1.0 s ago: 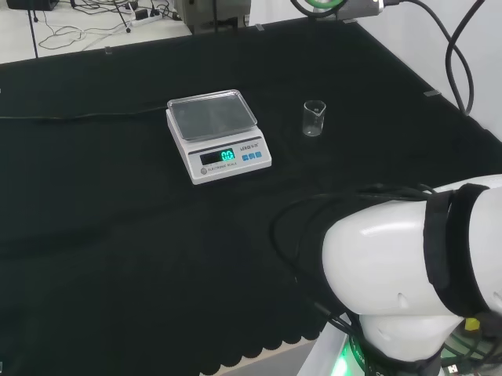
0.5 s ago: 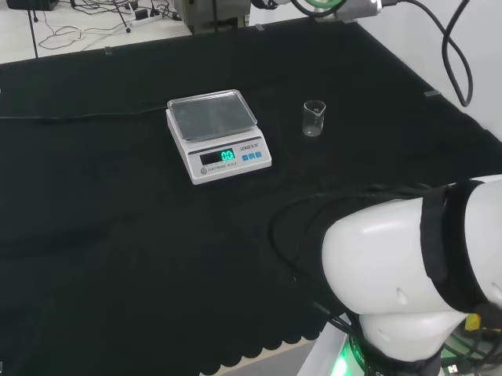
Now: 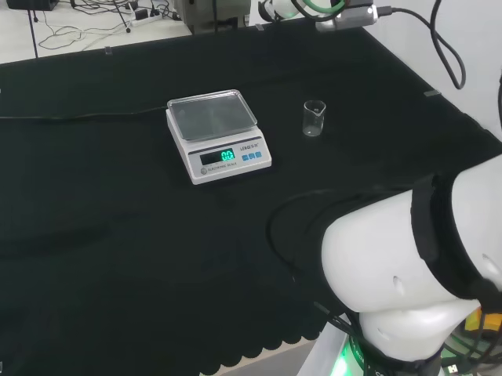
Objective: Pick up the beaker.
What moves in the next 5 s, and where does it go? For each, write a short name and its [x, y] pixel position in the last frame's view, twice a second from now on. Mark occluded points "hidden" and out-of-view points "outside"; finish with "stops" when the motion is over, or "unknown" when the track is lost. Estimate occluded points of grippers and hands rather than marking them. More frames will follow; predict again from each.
robot's hand: outside [280, 11] [288, 25] [297, 33] [296, 47] [299, 64] [301, 79] [300, 89] [301, 98] [301, 107] [306, 111]

